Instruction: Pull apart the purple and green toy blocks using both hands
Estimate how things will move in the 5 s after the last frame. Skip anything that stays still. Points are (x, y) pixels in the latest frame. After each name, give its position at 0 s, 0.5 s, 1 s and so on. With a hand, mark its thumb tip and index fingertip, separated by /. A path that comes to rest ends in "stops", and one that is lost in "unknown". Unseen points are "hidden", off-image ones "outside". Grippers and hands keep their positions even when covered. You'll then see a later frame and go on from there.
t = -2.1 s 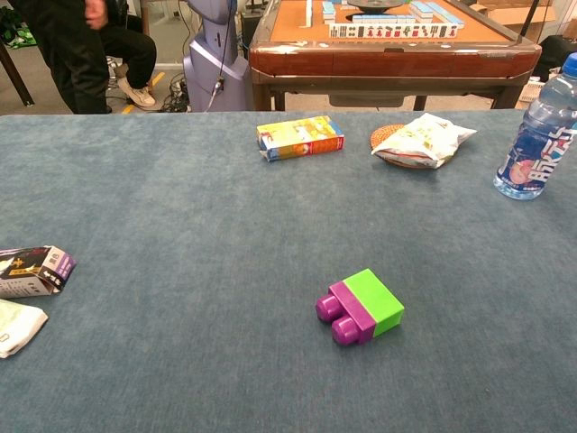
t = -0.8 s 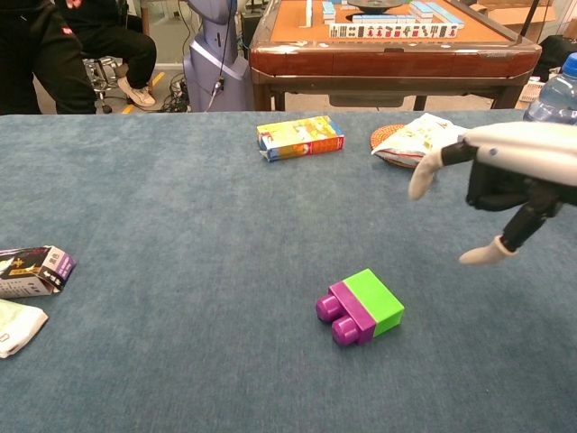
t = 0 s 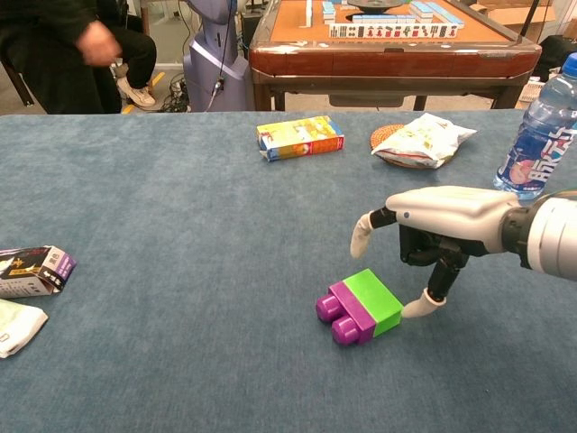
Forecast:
purple toy block: (345, 313) (345, 313) (345, 303) (358, 200) (353, 94) (300, 63) (260, 78) (239, 85) (223, 88) (221, 92) (219, 94)
green toy block: (369, 304) (369, 304) (370, 293) (385, 194) (382, 91) (328, 63) (287, 78) (267, 85) (252, 89) (250, 94) (247, 97)
left robot hand: outside outside outside outside (77, 146)/(107, 54) (164, 130)/(178, 45) (196, 116)/(194, 52) (218, 110)/(214, 55) (227, 110)/(217, 58) (226, 115)/(217, 66) (230, 115)/(220, 70)
right robot hand: (404, 313)/(356, 254) (393, 327)/(348, 271) (391, 313)/(356, 262) (407, 215)/(371, 161) (405, 109)/(369, 57) (348, 79)/(321, 31) (304, 93)/(285, 47) (281, 101)/(267, 56) (263, 106)/(257, 62) (258, 110)/(255, 69) (256, 113)/(253, 73)

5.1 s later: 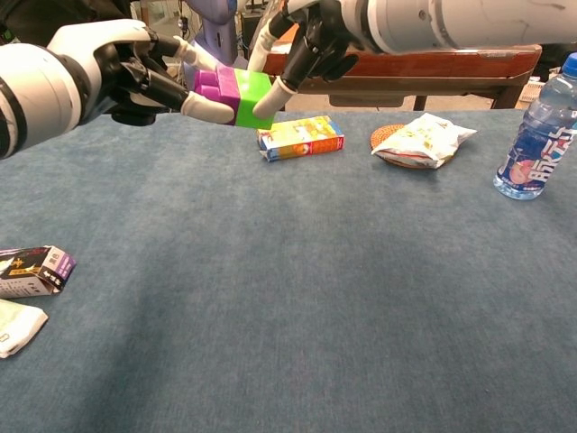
purple toy block: (218, 95) (219, 95) (218, 98) (218, 99) (216, 101) (215, 111) (233, 151) (239, 196) (217, 216) (211, 216) (211, 216)
green toy block: (247, 97) (247, 99) (247, 101) (250, 102) (257, 103) (283, 108) (326, 132) (362, 181) (372, 222) stops
left robot hand: (231, 115)/(221, 70) (234, 115)/(223, 70) (238, 117)/(223, 73) (237, 119)/(220, 75) (235, 120)/(217, 77) (233, 131)/(215, 87) (248, 176)/(237, 127) (258, 214)/(253, 149) (197, 193)/(197, 113) (119, 161)/(125, 84) outside
right robot hand: (255, 114)/(252, 73) (256, 115)/(252, 74) (256, 117)/(251, 76) (260, 118)/(255, 77) (268, 118)/(263, 77) (295, 123)/(289, 82) (340, 148)/(328, 106) (368, 167)/(346, 106) (402, 147)/(367, 51) (455, 124)/(416, 16) outside

